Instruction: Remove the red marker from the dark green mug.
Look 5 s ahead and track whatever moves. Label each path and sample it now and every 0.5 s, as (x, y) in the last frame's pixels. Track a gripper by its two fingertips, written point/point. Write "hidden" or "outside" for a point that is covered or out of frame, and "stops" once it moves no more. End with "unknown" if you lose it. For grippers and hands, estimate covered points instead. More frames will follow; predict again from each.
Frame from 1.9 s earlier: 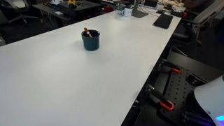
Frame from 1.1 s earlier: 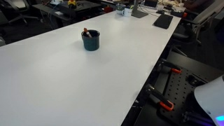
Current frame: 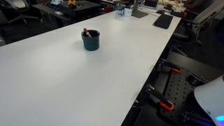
gripper: outside outside outside outside outside outside outside (87, 1)/(83, 0) (83, 12)/(84, 11) (83, 14)/(84, 14) (81, 18)/(85, 16)

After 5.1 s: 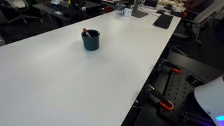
red marker: (90, 37) (90, 37) (90, 37) (90, 37) (90, 37) (92, 38) (92, 38) (90, 31) (89, 21) (91, 10) (98, 9)
gripper: (81, 18)/(86, 16) (81, 24)/(87, 21) (82, 27)/(89, 24) (84, 30)/(90, 27) (85, 32)/(91, 29) (88, 32)/(90, 32) (88, 32)/(89, 31) (87, 25)/(88, 25) (85, 12)/(85, 12) (88, 1)/(88, 1) (96, 2)/(97, 2)

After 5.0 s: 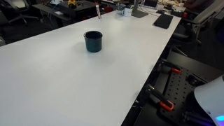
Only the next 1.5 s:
red marker: (98, 9) (103, 23) (104, 33) (101, 38)
gripper: (96, 2)/(97, 2) (101, 15)/(101, 15) (102, 26)/(102, 26) (102, 29)/(103, 29)

